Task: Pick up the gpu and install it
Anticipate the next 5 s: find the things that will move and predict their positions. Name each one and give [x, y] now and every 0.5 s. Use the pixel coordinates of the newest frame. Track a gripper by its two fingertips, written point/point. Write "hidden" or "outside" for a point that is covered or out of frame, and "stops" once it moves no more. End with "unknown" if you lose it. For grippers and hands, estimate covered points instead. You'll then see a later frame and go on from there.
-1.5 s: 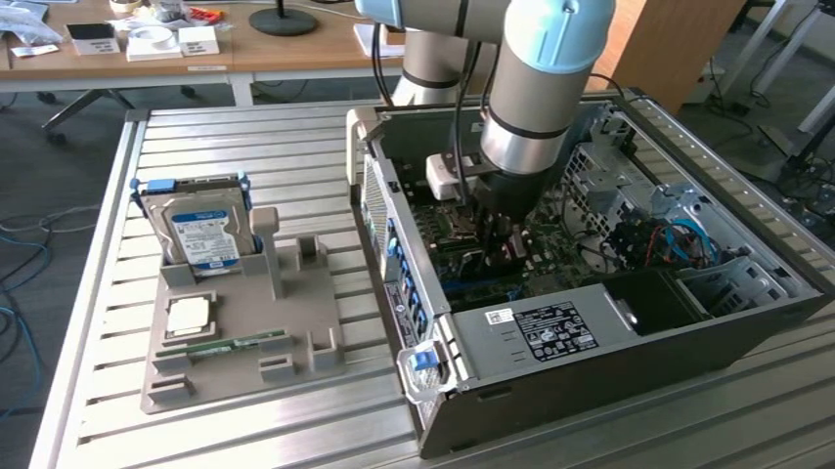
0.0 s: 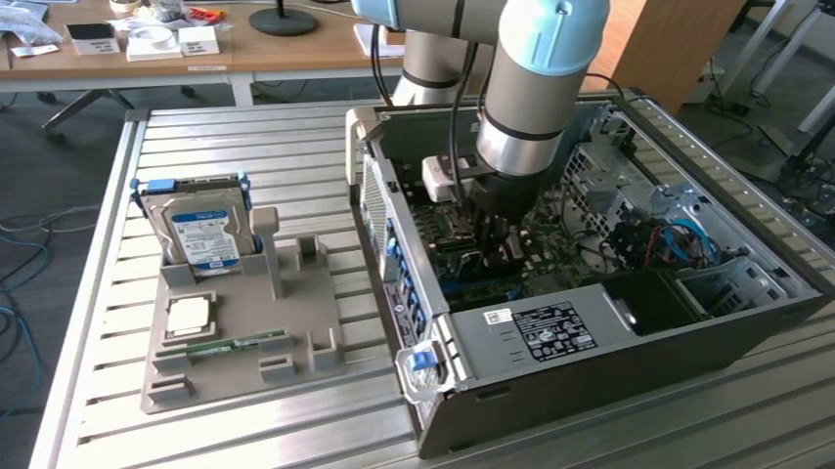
gripper: [481, 255]/[485, 266] [480, 255]/[485, 266] [480, 256]/[485, 267] [480, 256]/[485, 267] [479, 255]/[484, 268] [478, 251]/[487, 271] [478, 249]/[488, 272] [479, 245]/[489, 268] [481, 239]/[491, 262] [483, 232]/[493, 256] [485, 226]/[495, 249]

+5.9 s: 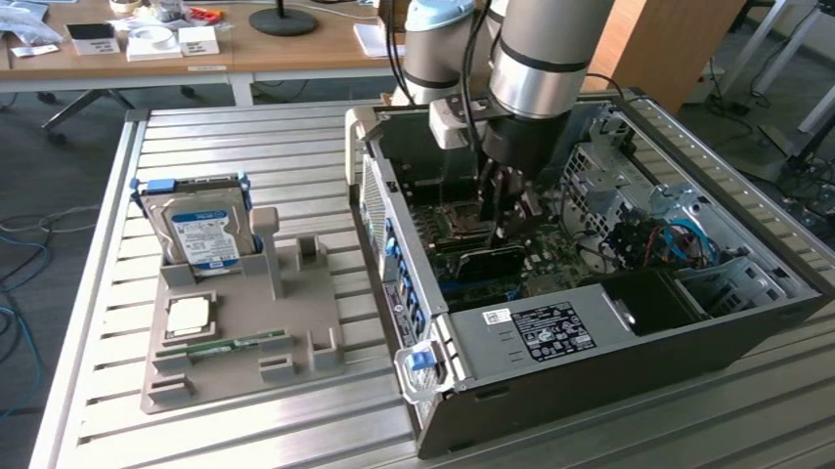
gripper: [488, 216]/[499, 239] [489, 211]/[501, 234] [490, 208]/[502, 232] [490, 208]/[502, 232] [490, 208]/[501, 232] [490, 208]/[501, 231] [490, 208]/[501, 231] [493, 215]/[498, 225] [495, 220]/[495, 220] [495, 220]/[495, 220] [490, 224]/[490, 225]

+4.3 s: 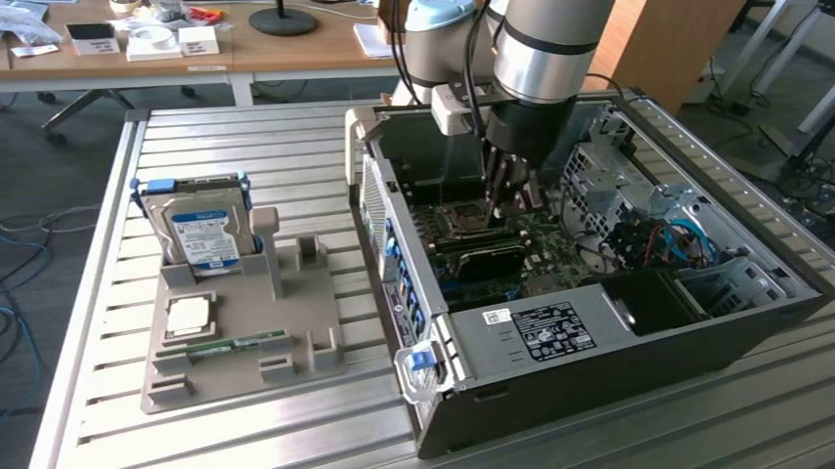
gripper: [495, 220]/[495, 220] [491, 224]/[491, 225] [489, 227]/[490, 227] [488, 231]/[488, 232] [488, 232]/[488, 232] [488, 230]/[488, 231] [492, 232]/[492, 232] stops

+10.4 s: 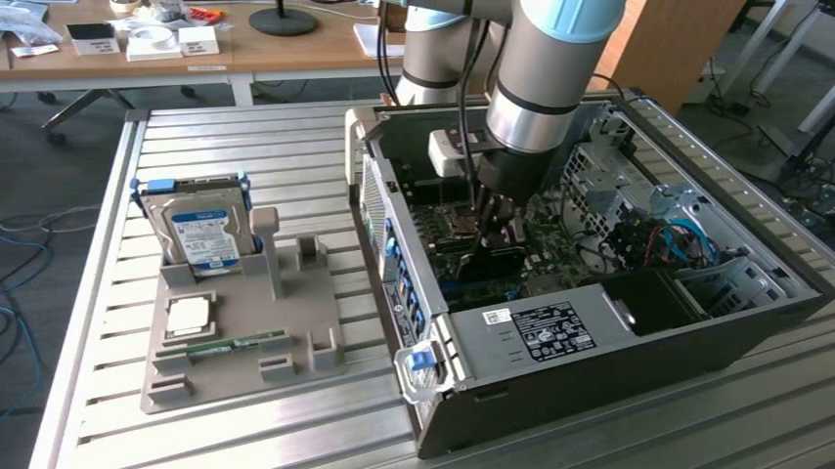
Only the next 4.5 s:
gripper: [483, 246]/[483, 247] [482, 247]/[482, 247] [482, 247]/[482, 247] [482, 247]/[482, 247] [482, 246]/[482, 246] [484, 241]/[484, 242] [486, 234]/[486, 234] [488, 226]/[489, 226] [490, 219]/[490, 220] [492, 214]/[492, 214]

